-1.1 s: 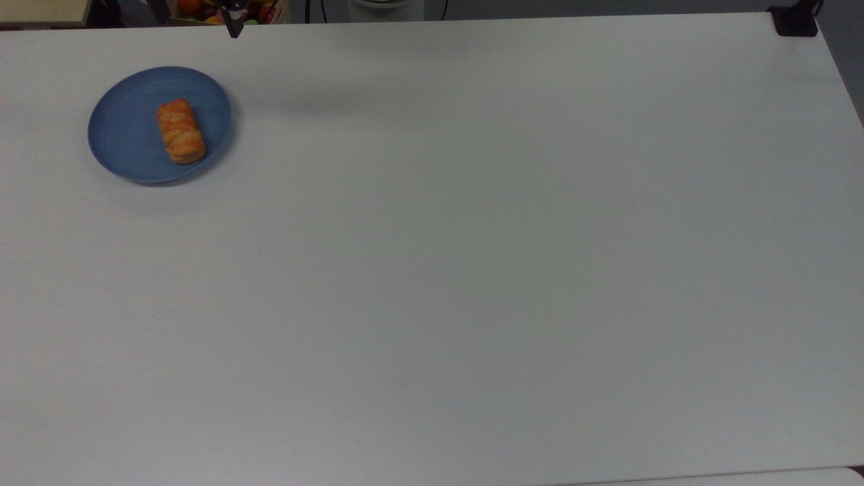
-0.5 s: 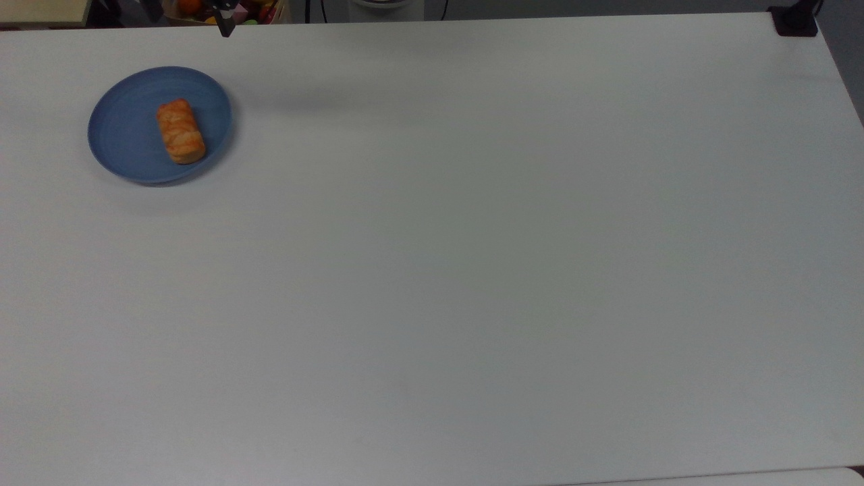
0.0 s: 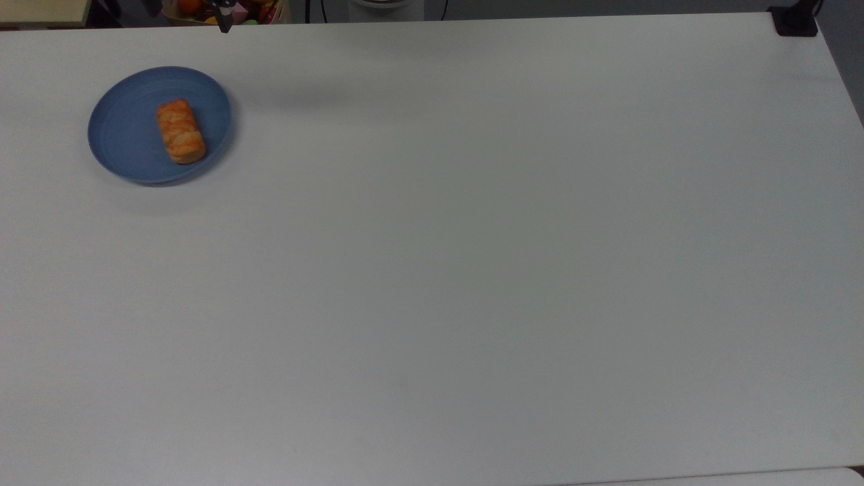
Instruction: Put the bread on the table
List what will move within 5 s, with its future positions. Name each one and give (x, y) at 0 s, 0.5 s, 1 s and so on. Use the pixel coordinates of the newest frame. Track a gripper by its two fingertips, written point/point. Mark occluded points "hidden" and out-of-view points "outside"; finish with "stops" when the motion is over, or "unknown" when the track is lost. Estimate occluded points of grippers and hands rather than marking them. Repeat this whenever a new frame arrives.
golden-brown bread pastry: (181, 131) (181, 131) (181, 131) (179, 131) (170, 132) (163, 120) (175, 77) (275, 80) (368, 103) (387, 142) (383, 154)
black robot gripper: (154, 16)/(224, 31) (133, 52)/(203, 66) (126, 96)/(191, 104) (143, 130)/(200, 133) (153, 131)/(187, 132) (150, 116)/(173, 117) (162, 72)/(184, 73) (261, 73)/(284, 74) (356, 99)/(376, 101) (375, 140)/(398, 144) (368, 157)/(407, 162)

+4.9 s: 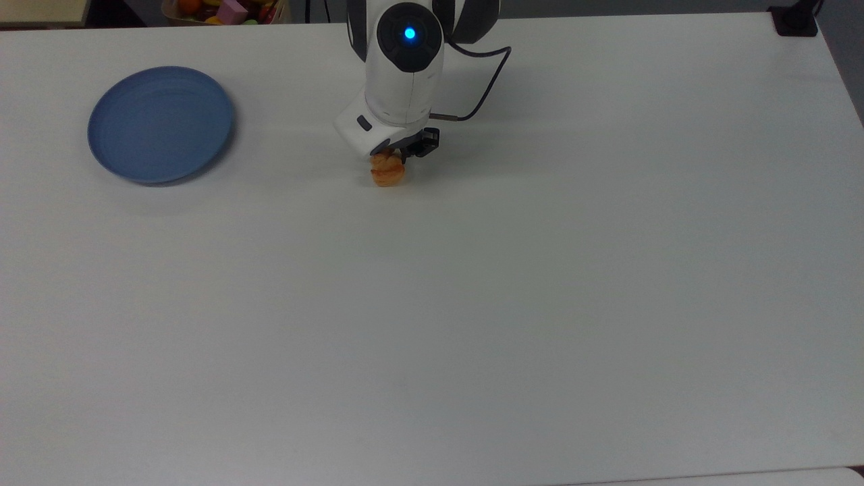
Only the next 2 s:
black robot gripper: (371, 157)/(404, 162) (359, 157)/(419, 162) (358, 156)/(418, 161) (342, 145)/(405, 152) (300, 120)/(370, 131)

